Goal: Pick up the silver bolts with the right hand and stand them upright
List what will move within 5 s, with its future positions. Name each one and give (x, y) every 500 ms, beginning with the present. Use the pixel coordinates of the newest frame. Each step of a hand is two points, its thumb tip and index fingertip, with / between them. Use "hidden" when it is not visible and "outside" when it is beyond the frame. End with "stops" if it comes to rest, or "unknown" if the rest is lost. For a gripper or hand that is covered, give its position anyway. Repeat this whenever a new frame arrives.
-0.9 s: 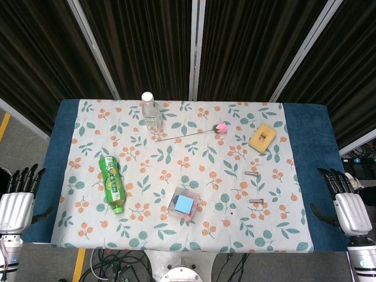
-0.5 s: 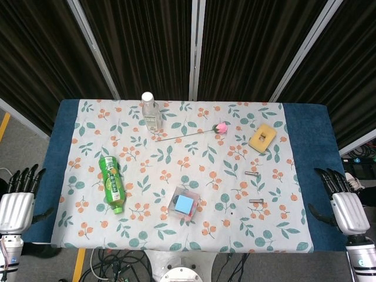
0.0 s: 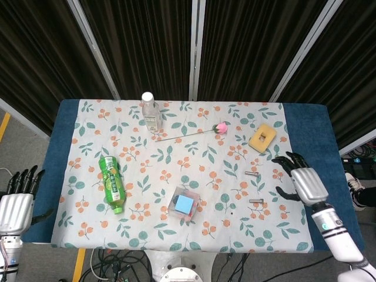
silver bolt: (251, 173) (251, 173) (251, 173) (251, 173) (248, 172) (233, 168) (221, 167) stops
right robot hand: (276, 187)/(271, 160) (256, 176)/(251, 165) (251, 176)/(247, 168) (248, 175)/(245, 170) (245, 173)/(243, 170) (234, 168)/(232, 165) (224, 166)/(221, 163) (221, 166)/(217, 163) (220, 166)/(214, 160) (244, 179)/(237, 161) (255, 201)/(248, 188)

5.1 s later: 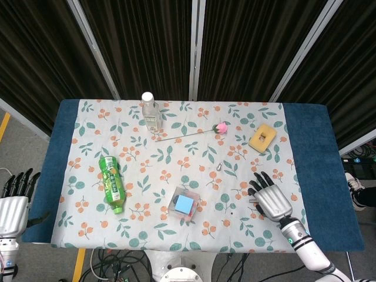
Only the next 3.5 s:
silver bolt: (256, 201) (256, 201) (256, 201) (256, 201) (249, 197) (240, 194) stops
right robot hand: (256, 205)/(249, 194) (253, 204)/(247, 197) (253, 203)/(247, 197) (253, 203)/(248, 197) (248, 199)/(246, 195) (243, 195)/(241, 192) (241, 195)/(237, 190) (240, 195)/(236, 189)

